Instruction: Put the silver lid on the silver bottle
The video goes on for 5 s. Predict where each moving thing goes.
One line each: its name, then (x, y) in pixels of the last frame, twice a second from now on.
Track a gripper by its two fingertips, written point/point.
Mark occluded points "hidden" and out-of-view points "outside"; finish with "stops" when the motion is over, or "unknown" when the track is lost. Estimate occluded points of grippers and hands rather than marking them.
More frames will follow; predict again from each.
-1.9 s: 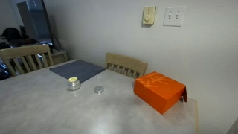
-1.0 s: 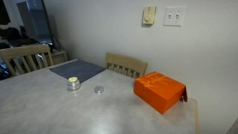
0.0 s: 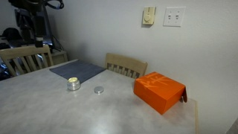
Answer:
gripper: (40, 46)/(28, 40) (69, 47)/(56, 43) (79, 68)/(67, 62) (90, 76)/(79, 69) (91, 85)/(82, 77) (92, 85)/(82, 77) (92, 90)/(83, 83) (97, 90)/(89, 84) (101, 95)/(93, 89) (103, 93)/(95, 88) (104, 92)/(97, 88)

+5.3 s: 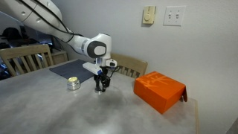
round silver lid: (99, 90) (97, 89) (92, 87) (87, 84) (86, 80) (84, 75) (78, 67) (72, 67) (72, 68) (72, 69) (73, 73)
gripper: (103, 92)/(98, 88) (103, 91)/(97, 88) (96, 88)/(90, 86) (92, 87)/(86, 85) (91, 84)/(85, 82) (89, 72)/(83, 72) (82, 65)/(77, 65) (76, 65)/(71, 64) (76, 67)/(73, 65) (76, 69)/(74, 66) (77, 73)/(75, 69)

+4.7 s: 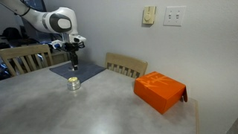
round silver lid: (73, 69) (73, 75) (73, 80) (73, 80) (73, 80) (71, 79) (70, 78) stops
squat silver bottle: (74, 84) (74, 84) (74, 84) (74, 84) (74, 84) (72, 83) (70, 83) stops
gripper: (76, 69)/(74, 66) (77, 75)/(76, 72) (75, 80)/(74, 76) (76, 81)/(74, 77) (76, 81)/(74, 76) (74, 80)/(72, 76) (72, 79)/(70, 75) (71, 78)/(69, 74) (74, 76)/(71, 73) (73, 77)/(71, 73) (71, 77)/(70, 73)

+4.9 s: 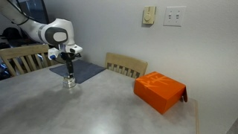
gripper: (72, 77)/(70, 73) (71, 76)/(70, 72) (69, 77)/(70, 73) (69, 77)/(71, 74) (68, 76)/(70, 72) (68, 75)/(72, 70) (67, 79)/(72, 74) (69, 79)/(72, 73) (68, 80)/(70, 74) (68, 79)/(70, 74) (68, 77)/(70, 72)

